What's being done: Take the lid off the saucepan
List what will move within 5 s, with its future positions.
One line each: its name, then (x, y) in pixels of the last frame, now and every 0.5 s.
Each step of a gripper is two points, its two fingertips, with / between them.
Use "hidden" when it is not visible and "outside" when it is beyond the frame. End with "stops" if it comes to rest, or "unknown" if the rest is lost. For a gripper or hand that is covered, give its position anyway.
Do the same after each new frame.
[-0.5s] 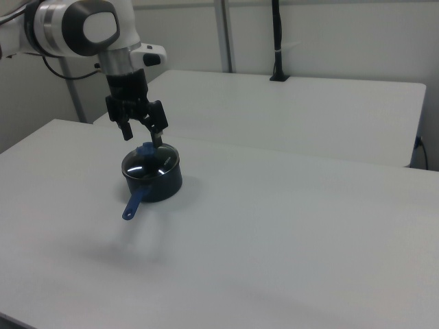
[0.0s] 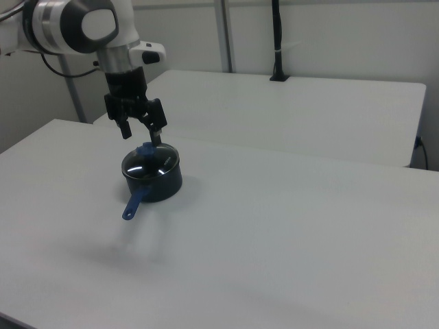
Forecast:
glass lid with blue knob: (150, 160) (150, 160) (150, 160) (150, 160) (150, 160) (150, 160) (150, 160) (153, 159) (158, 159) (177, 168) (217, 192)
gripper: (157, 145)/(130, 138) (157, 142)/(130, 135) (163, 139)/(138, 133) (168, 138)/(146, 132) (157, 143)/(135, 138) (158, 148)/(136, 143) (157, 154)/(137, 149) (156, 153)/(142, 150) (152, 150)/(137, 148) (194, 154)/(178, 152) (236, 179)/(220, 176)

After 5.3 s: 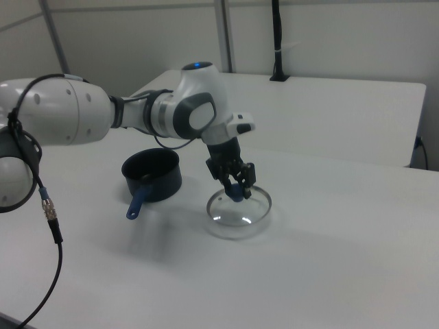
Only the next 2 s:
glass lid with blue knob: (239, 205) (239, 210) (239, 214) stops
gripper: (248, 197)/(232, 193) (248, 208)/(232, 204) (252, 206)/(227, 200) (223, 175)/(198, 167) (152, 136)/(125, 129)

